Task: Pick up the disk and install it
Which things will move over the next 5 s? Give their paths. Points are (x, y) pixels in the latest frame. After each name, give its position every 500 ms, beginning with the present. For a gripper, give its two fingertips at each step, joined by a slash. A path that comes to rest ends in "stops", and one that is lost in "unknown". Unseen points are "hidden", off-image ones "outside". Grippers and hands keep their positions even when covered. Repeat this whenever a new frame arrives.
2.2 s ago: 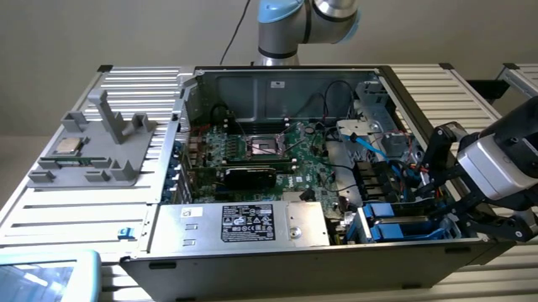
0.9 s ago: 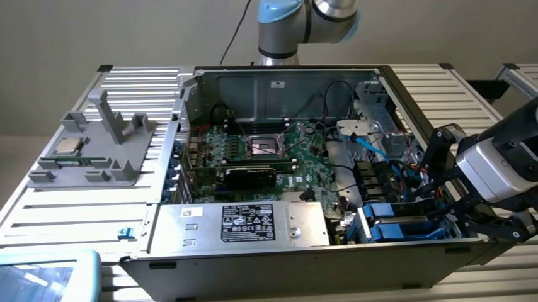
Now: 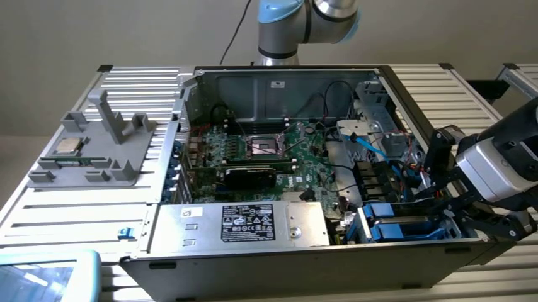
gripper: (424, 194)/(435, 210) (428, 199)/(431, 204) (427, 199)/(430, 204) (429, 194)/(432, 199) (432, 191)/(436, 196) (434, 192)/(438, 197) (436, 194)/(440, 199) (437, 196)/(442, 201) (440, 199)/(445, 204) stops

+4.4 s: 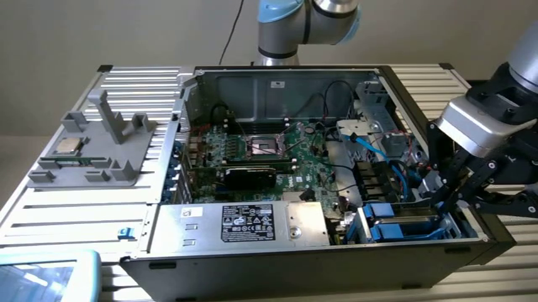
gripper: (442, 201)/(447, 205) (442, 202)/(447, 206) (438, 201)/(443, 205) (434, 197)/(439, 201) (433, 196)/(438, 200) (430, 196)/(435, 201) (425, 197)/(430, 201) (421, 196)/(426, 200) stops

